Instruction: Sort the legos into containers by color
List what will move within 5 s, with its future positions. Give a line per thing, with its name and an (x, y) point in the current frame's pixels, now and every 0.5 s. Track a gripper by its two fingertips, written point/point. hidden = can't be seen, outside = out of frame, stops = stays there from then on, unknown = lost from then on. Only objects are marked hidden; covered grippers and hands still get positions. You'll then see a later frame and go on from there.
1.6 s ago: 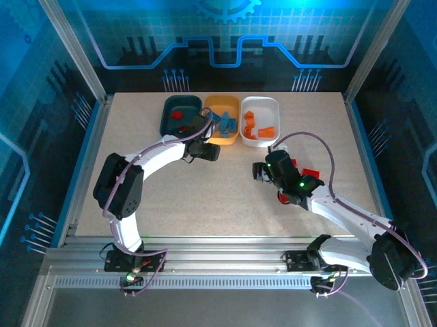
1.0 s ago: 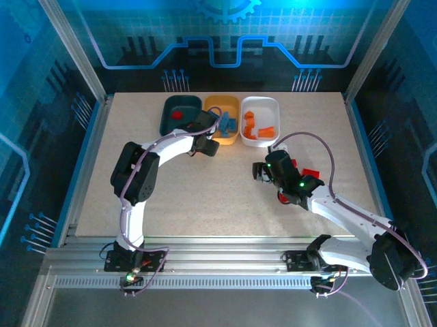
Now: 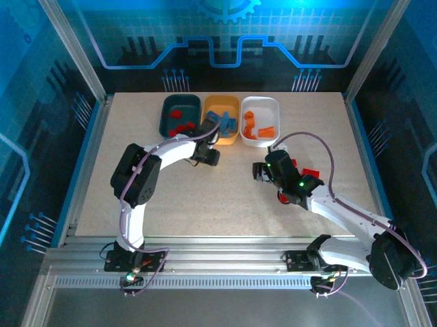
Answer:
orange lego brick: hidden hidden (199, 156) hidden hidden (263, 136) stops
robot's left gripper: (201, 157)/(213, 161) (202, 154)/(219, 157) (189, 152)/(205, 155) (196, 155)/(202, 157) (228, 138)/(233, 140) (251, 121)/(258, 122) (249, 121)/(264, 122) (201, 154)/(220, 151) (190, 182)/(207, 178) (186, 185)/(202, 182) (170, 189)/(188, 182)
robot's right gripper: (259, 165)/(278, 164) (258, 165)/(278, 165) (258, 165)/(278, 164) (259, 164)/(278, 164) (268, 164)/(288, 165) (282, 162)/(301, 168) (281, 163)/(301, 169) (281, 189)/(300, 195) (273, 195)/(291, 199) (270, 196)/(279, 196) (245, 178)/(252, 177)

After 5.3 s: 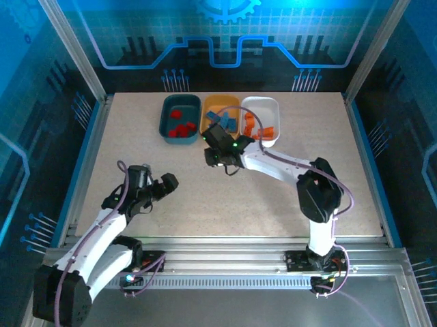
long red lego brick: hidden (311, 174) (311, 174) hidden hidden hidden (308, 173) (305, 168) (305, 168) hidden hidden
robot's left gripper: (156, 194)/(174, 182) (154, 200)/(169, 184) (158, 197)/(173, 182) (168, 194)/(181, 180) (198, 195)/(213, 188) (212, 201)/(228, 193) (212, 201)/(228, 193) (209, 202)/(226, 195) (208, 203)/(225, 196) (205, 202)/(222, 196) (186, 194)/(203, 185)
robot's right gripper: (211, 157)/(218, 156) (185, 133)/(191, 131) (179, 122)/(193, 117) (202, 131)/(218, 126) (283, 166)/(304, 172) (306, 179)/(324, 192) (303, 162)/(317, 177) (301, 150)/(313, 162) (299, 162)/(310, 169) (302, 168)/(308, 172) (298, 158)/(303, 161)

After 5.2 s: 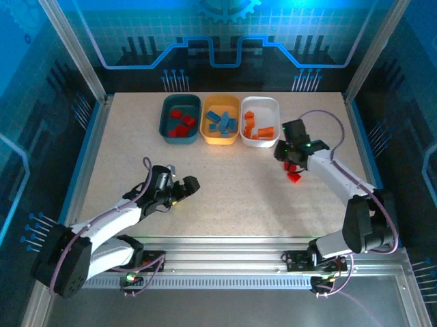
robot's left gripper: (180, 195)/(197, 185) (171, 198)/(186, 184) (170, 198)/(184, 183) (166, 196)/(180, 181) (172, 195)/(185, 181) (201, 208)/(217, 200) (204, 206)/(220, 199) (200, 205)/(217, 198) (198, 206)/(215, 199) (157, 186)/(173, 172) (155, 196)/(167, 178)
robot's right gripper: (280, 152)/(286, 154) (225, 144)/(231, 144) (191, 129)/(196, 128) (179, 127)/(190, 124) (199, 133)/(215, 128) (281, 173)/(302, 179) (288, 176)/(304, 184) (292, 178)/(302, 183) (291, 176)/(298, 179) (241, 148)/(248, 148) (184, 139)/(190, 136)

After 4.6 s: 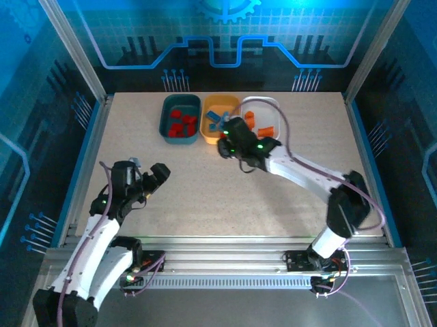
red lego brick: hidden hidden (285, 166) hidden (285, 165) (284, 162) hidden hidden hidden hidden (182, 127)
robot's left gripper: (151, 186)/(167, 171) (156, 196)/(167, 178) (159, 193)/(170, 176) (176, 196)/(187, 182) (199, 206)/(214, 195) (202, 205)/(217, 194) (182, 184)/(194, 169) (162, 190)/(166, 170) (164, 194)/(168, 174) (163, 190)/(168, 171) (157, 181)/(163, 164)
robot's right gripper: (223, 145)/(230, 144) (182, 137)/(187, 134) (177, 125)/(193, 118) (231, 132)/(254, 129) (278, 164)/(299, 171) (282, 161)/(291, 164) (255, 145)/(265, 146) (205, 139)/(214, 136) (179, 128)/(187, 125) (177, 129)/(191, 123) (208, 130)/(227, 122)

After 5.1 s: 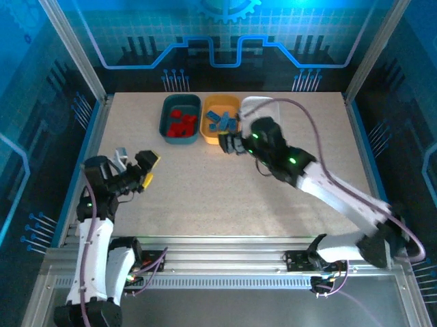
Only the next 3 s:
robot's left gripper: (152, 173)/(159, 157) (145, 134)/(160, 123) (134, 153)/(157, 145) (146, 163)/(169, 165) (143, 150)/(166, 151) stops
robot's right gripper: (223, 133)/(244, 125) (265, 136)/(295, 132) (280, 157)/(307, 151) (287, 163)/(312, 158) (280, 159)/(302, 155) (281, 153)/(303, 149) (281, 153)/(303, 149)

